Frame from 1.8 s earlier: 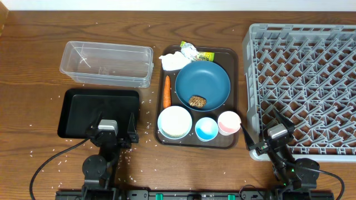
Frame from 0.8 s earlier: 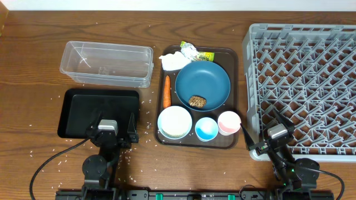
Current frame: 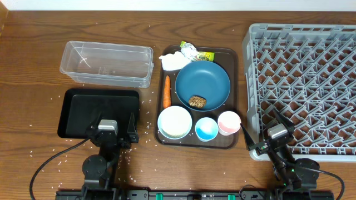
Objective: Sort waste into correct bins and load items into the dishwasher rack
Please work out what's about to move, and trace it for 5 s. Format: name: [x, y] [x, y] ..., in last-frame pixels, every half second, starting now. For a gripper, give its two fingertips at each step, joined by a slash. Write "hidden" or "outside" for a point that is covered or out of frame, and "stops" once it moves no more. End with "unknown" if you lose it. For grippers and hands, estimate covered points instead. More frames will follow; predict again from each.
light blue cup: [206, 129] [206, 129] [206, 129] [206, 129] [206, 129] [206, 129] [206, 129] [206, 129] [206, 129] [205, 130] [198, 110]
robot's left gripper: [101, 112]/[131, 114] [103, 109]/[133, 112] [87, 90]/[123, 93] [108, 35]/[141, 38] [142, 38]/[170, 43] [168, 43]/[189, 50] [170, 67]/[189, 74] [185, 99]/[203, 110] [194, 114]/[207, 125] [195, 122]/[200, 126] [188, 123]/[189, 123]
robot's right gripper: [243, 125]/[271, 111] [244, 122]/[274, 108] [253, 101]/[283, 89] [246, 71]/[271, 66] [244, 77]/[268, 76] [243, 80]/[268, 80] [243, 81]/[268, 82] [243, 82]/[268, 83] [282, 80]/[307, 97] [288, 82]/[313, 100] [287, 83]/[313, 100]

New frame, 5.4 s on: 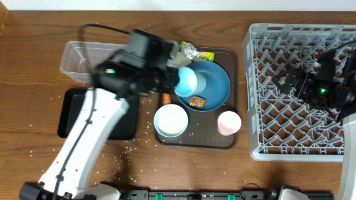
light blue cup: [189, 82] [203, 83] [216, 84] [228, 76] [317, 88] [338, 108] [353, 124] [345, 125] stops
pink cup: [229, 123] [229, 123] [229, 123] [229, 123] [229, 123] [229, 123] [229, 123] [229, 123] [229, 123] [227, 123] [220, 127]
robot's left gripper: [178, 76]/[178, 76] [207, 77]/[207, 77] [211, 76]/[211, 77] [207, 54]/[217, 67] [202, 52]/[212, 63] [201, 55]/[211, 65] [201, 55]/[211, 65] [202, 60]/[213, 70] [201, 90]/[219, 105] [218, 115]/[227, 125] [214, 120]/[214, 120]
robot's right gripper: [270, 78]/[292, 87] [233, 85]/[240, 70] [219, 91]/[221, 79] [230, 83]/[237, 74] [315, 89]/[326, 99] outside outside outside [344, 71]/outside [346, 76]/outside [344, 75]/outside

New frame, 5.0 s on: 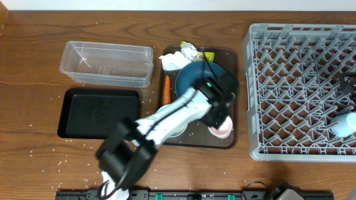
pink cup: [220, 127] [204, 64] [213, 73] [216, 74] [252, 70] [315, 64] hidden hidden hidden hidden hidden
robot's left gripper: [214, 120]/[214, 120] [194, 60]/[194, 60] [208, 71]/[209, 71] [214, 71]/[214, 72] [211, 66]/[214, 76] [210, 64]/[213, 74] [210, 64]/[213, 74] [210, 64]/[213, 75] [209, 64]/[213, 74] [200, 65]/[212, 73] [161, 66]/[183, 74]
robot's right gripper: [344, 75]/outside [289, 69]/[308, 71] [226, 88]/[240, 65] [215, 89]/[223, 72] [229, 85]/[238, 70] [312, 77]/[329, 83] outside outside outside outside [316, 65]/[339, 81]

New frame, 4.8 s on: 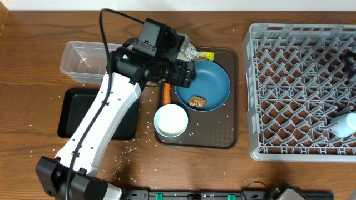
dark blue plate: [202, 86] [202, 86] [203, 86] [204, 87] [205, 94] [166, 88] [106, 101] [85, 103] [82, 102] [90, 98] [91, 103]
brown mushroom-like food scrap: [197, 102] [197, 102] [197, 102] [198, 102] [197, 109] [170, 109] [118, 115] [101, 116] hidden hidden [105, 128]
robot's left gripper: [171, 65]/[192, 74] [162, 79]/[179, 84] [173, 83]/[186, 88] [179, 83]/[181, 83] [180, 87]/[181, 87] [130, 82]/[131, 82] [56, 109]/[57, 109] [65, 101]/[65, 101] [62, 96]/[63, 96] [72, 93]/[73, 93] [73, 100]/[74, 101]
robot's right gripper: [341, 56]/outside [314, 70]/[338, 87] [313, 71]/[338, 88] [313, 71]/[338, 88] [313, 71]/[338, 89] [313, 71]/[338, 89] [313, 70]/[339, 88] stops

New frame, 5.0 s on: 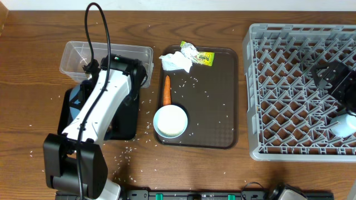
dark blue plate: [91, 103] [93, 101] [91, 96] [94, 88] [118, 71] [202, 56] [219, 63] [273, 48] [355, 53] [349, 65] [340, 67]
brown mushroom-like food scrap: [105, 128] hidden hidden [127, 117] [126, 117] [126, 117] hidden hidden hidden hidden hidden
robot's left gripper: [73, 100]/[74, 101] [81, 93]/[81, 94] [80, 87]/[80, 87] [76, 85]/[77, 86] [96, 71]/[97, 71] [167, 52]/[168, 52] [180, 56]/[181, 56] [165, 52]/[199, 59] [164, 55]/[197, 62] [162, 58]/[195, 67] [162, 59]/[195, 67]
robot's right gripper: [314, 69]/[340, 87] [315, 68]/[341, 86] [316, 66]/[342, 83] [317, 65]/[343, 83] [305, 62]/[328, 75] [247, 68]/[268, 62] [243, 62]/[243, 62] [316, 55]/[316, 55] outside outside outside

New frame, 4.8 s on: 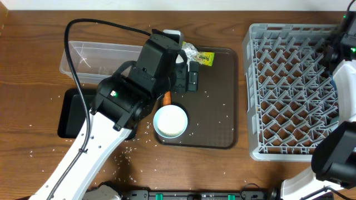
dark blue plate: [345, 69] [333, 62] hidden [305, 72] [305, 72] [305, 72] [303, 75] stops
robot's left gripper: [162, 59]/[195, 67] [162, 59]/[195, 69] [162, 59]/[193, 71] [160, 58]/[192, 72] [133, 55]/[167, 64] [145, 61]/[170, 71] [173, 54]/[190, 65] [179, 60]/[190, 68] [185, 68]/[185, 69] [183, 43]/[191, 50] [184, 57]/[195, 66]
robot's right gripper: outside [336, 64]/outside [315, 59]/[349, 56] [304, 51]/[334, 52] [237, 62]/[259, 58] [228, 64]/[247, 64] [259, 62]/[284, 66] [258, 70]/[283, 74] [259, 71]/[282, 76] [259, 72]/[282, 77] [259, 74]/[282, 79]

